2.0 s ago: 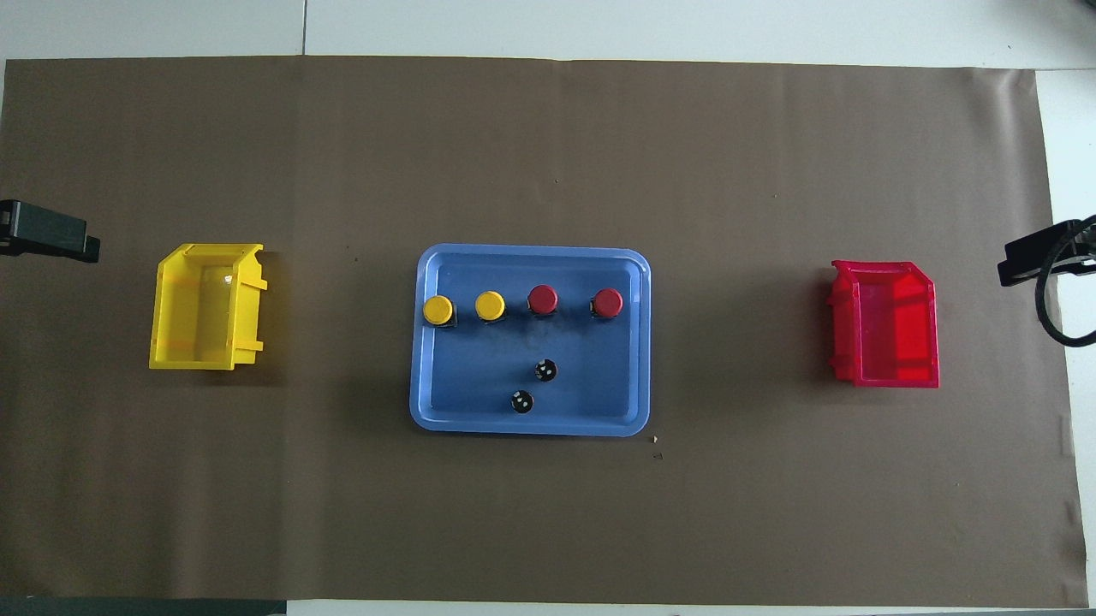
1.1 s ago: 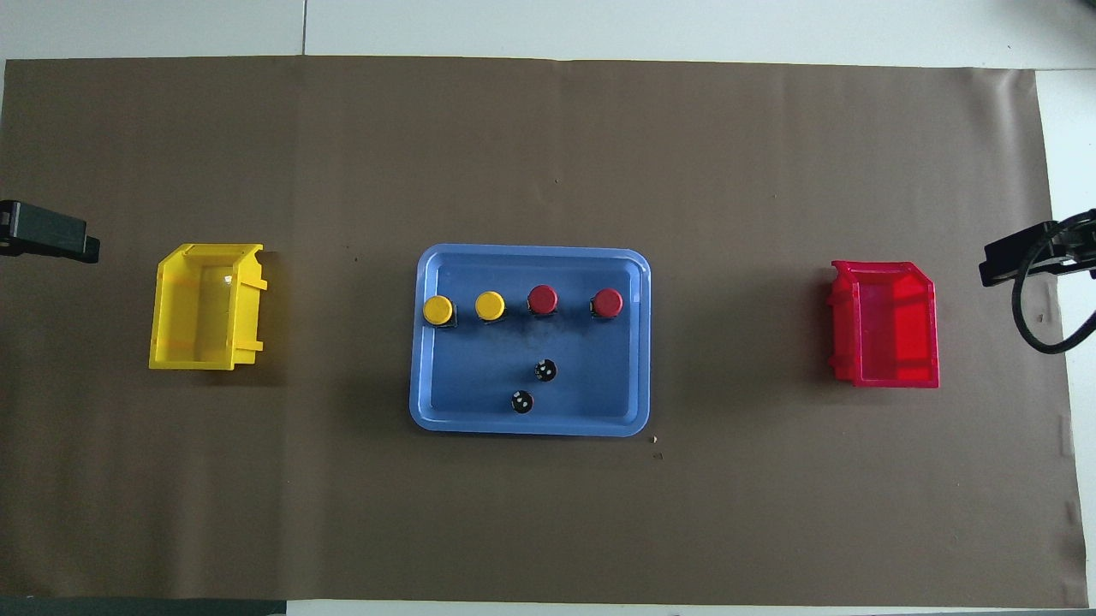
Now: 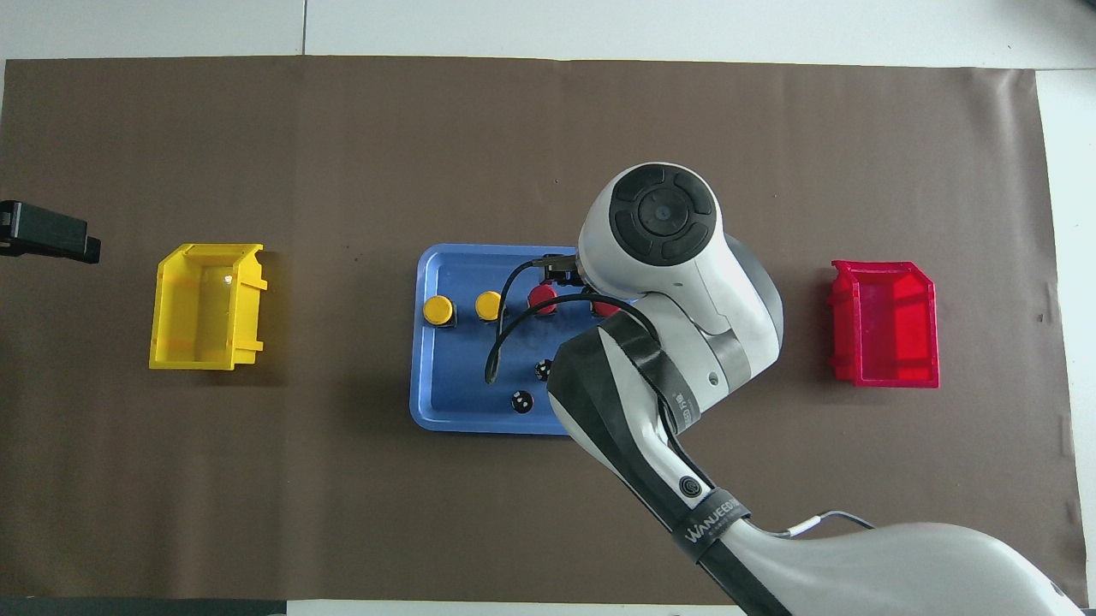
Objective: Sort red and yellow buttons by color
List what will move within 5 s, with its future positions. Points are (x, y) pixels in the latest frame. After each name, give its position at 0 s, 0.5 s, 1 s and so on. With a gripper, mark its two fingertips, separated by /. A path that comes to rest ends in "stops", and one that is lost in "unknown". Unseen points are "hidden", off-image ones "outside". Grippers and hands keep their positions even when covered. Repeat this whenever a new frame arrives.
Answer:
red button: (606, 305) hidden hidden hidden hidden (923, 330) (907, 340) (895, 346) (890, 347) (887, 347) hidden
yellow button: (440, 311) (440, 311) (440, 311) (440, 311) (440, 311) (440, 311) (440, 311) (440, 311) (439, 308) (437, 302) (349, 286)
robot's left gripper: (86, 250)/outside (90, 250)/outside (88, 250)/outside (92, 250)/outside (304, 262)/(227, 270) (455, 313)/(399, 319) (459, 310)/(407, 316) (455, 305)/(404, 312) (456, 306)/(408, 312) (450, 301)/(422, 305) (374, 279)/(342, 283)
robot's right gripper: (634, 273)/(565, 275) (634, 300)/(579, 302) (630, 305)/(582, 306) (621, 287)/(593, 287) (828, 263)/(796, 268) (946, 327)/(918, 334) (918, 339)/(891, 346) (908, 342)/(881, 349) (921, 335)/(875, 347) (949, 270)/(878, 287) (757, 258)/(679, 261)

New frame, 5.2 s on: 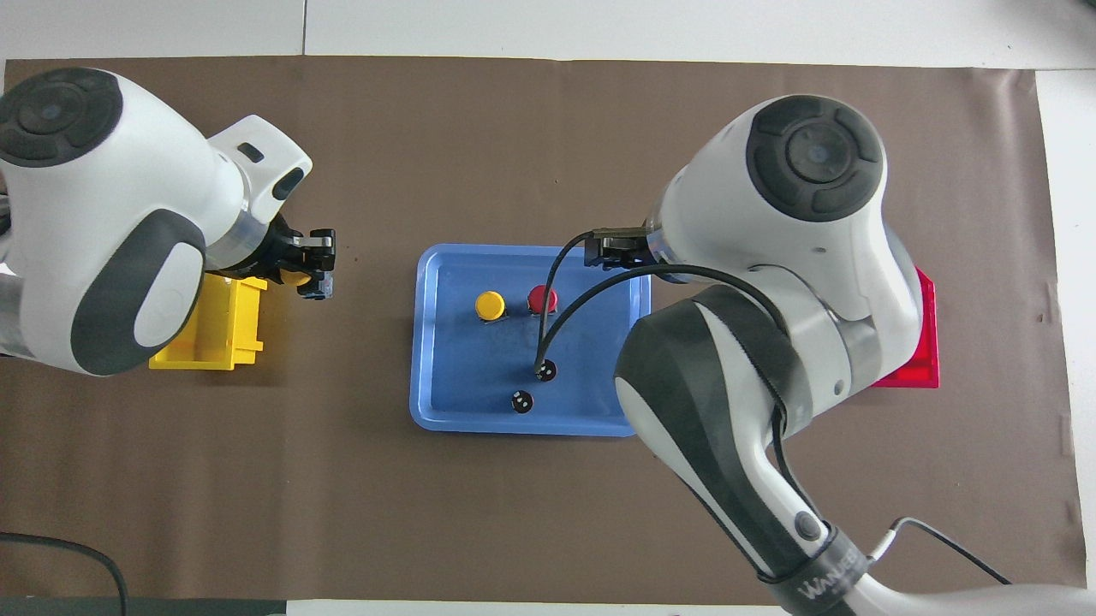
red button: (543, 301) (543, 301) (543, 301) hidden hidden hidden (840, 263) (888, 289) (887, 300) stops
yellow button: (305, 279) (191, 284) (188, 304) (199, 329) (200, 330) (200, 330) (200, 330) hidden (200, 330) stops
yellow button: (490, 306) (490, 306) (490, 306) (490, 306) (490, 306) (490, 306) (490, 306) (490, 306) hidden hidden (324, 256)
robot's left gripper: (318, 270)/(285, 273) (184, 274)/(151, 275) (193, 301)/(164, 302) (208, 323)/(176, 324) (198, 297)/(143, 298) (112, 252)/(19, 249) (326, 235)/(248, 243) (487, 283)/(420, 294) (518, 295)/(455, 306) (497, 300)/(471, 305) (299, 241)/(266, 243)
robot's right gripper: (688, 261)/(609, 259) (602, 268)/(531, 264) (575, 277)/(516, 276) (569, 287)/(524, 286) (563, 296)/(527, 296) (620, 261)/(590, 262) (928, 252)/(898, 260) (913, 273)/(885, 282) (910, 288)/(883, 298) (899, 293)/(873, 302) (943, 277)/(881, 299)

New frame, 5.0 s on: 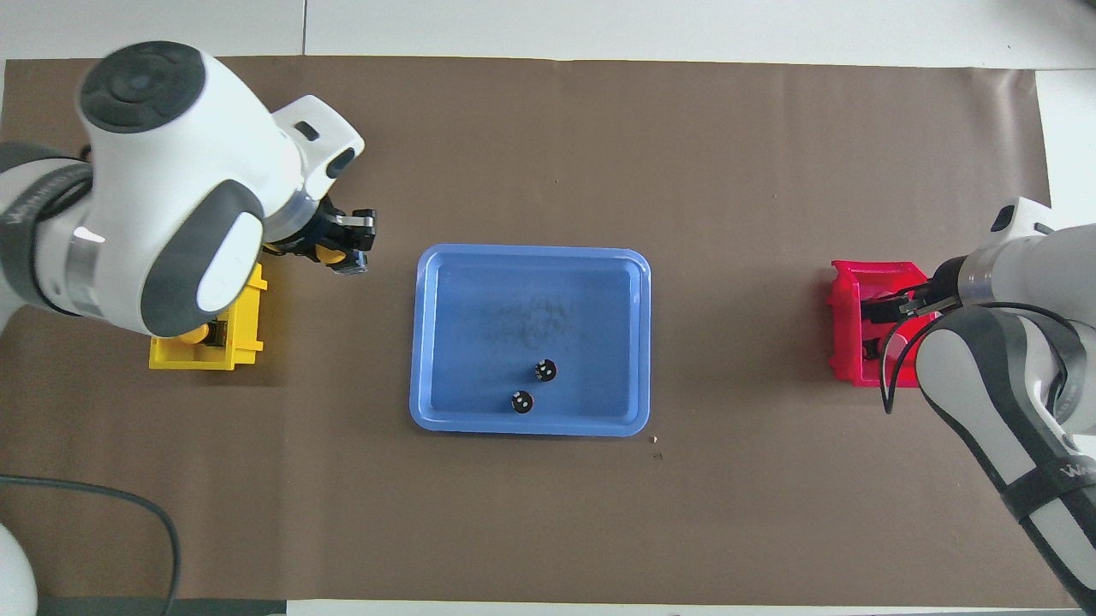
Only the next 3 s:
yellow button: (339, 257) (180, 249) (179, 260) (204, 275) stops
robot's left gripper: (328, 246)/(295, 248) (180, 241)/(147, 241) (179, 258)/(148, 258) (207, 275)/(178, 274) (217, 278)/(189, 278) (219, 272)/(179, 271) (186, 235)/(114, 235)
robot's right gripper: (934, 281)/(875, 303) (1049, 262)/(969, 284) outside/(1032, 283) outside/(1009, 281) outside/(1020, 287) outside/(1045, 287) outside/(1038, 287)

